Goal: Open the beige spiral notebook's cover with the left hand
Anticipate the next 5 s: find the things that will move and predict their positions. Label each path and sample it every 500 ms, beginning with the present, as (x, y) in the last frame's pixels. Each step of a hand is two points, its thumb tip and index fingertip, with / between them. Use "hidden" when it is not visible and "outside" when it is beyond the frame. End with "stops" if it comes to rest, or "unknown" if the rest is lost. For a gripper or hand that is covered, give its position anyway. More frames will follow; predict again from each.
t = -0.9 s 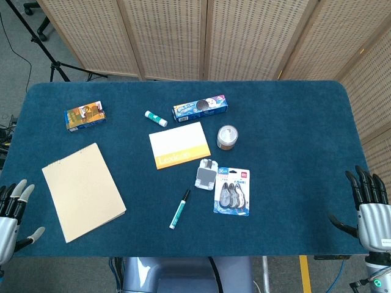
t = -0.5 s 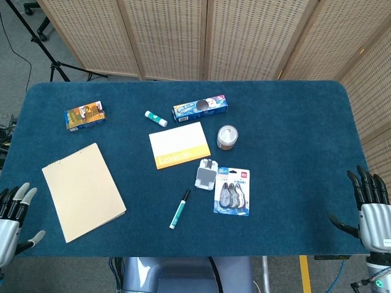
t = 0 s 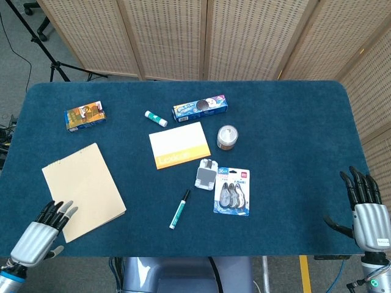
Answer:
left robot hand: (62, 247)/(77, 208) (71, 246)/(87, 212) (70, 245)/(85, 214) (68, 244)/(82, 216) (69, 244)/(82, 216) (69, 243)/(82, 216) (68, 240)/(81, 217) (68, 237)/(79, 220) (68, 234)/(76, 225) (67, 232)/(74, 227) (70, 240)/(78, 234)

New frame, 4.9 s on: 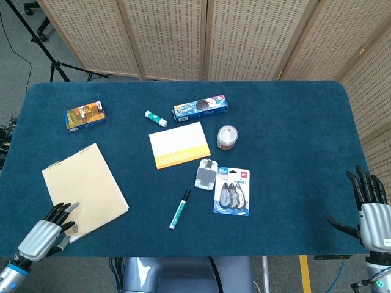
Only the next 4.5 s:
beige spiral notebook: (84, 192) (87, 209) (89, 215) (88, 214) (81, 204) (68, 191) (62, 186) (62, 183) (69, 192) (67, 190)
left robot hand: (69, 237)/(76, 231) (75, 253)/(83, 248) (73, 240)/(80, 236) (55, 205)/(59, 193) (32, 180)/(33, 164) (9, 165)/(6, 150) outside outside outside (15, 173)/(1, 164)
right robot hand: (328, 217)/(348, 171) (328, 216)/(348, 171) (327, 216)/(348, 171) (327, 217)/(347, 171) (326, 216)/(344, 172) (324, 217)/(341, 172) (321, 218)/(337, 173) (320, 219)/(334, 173) stops

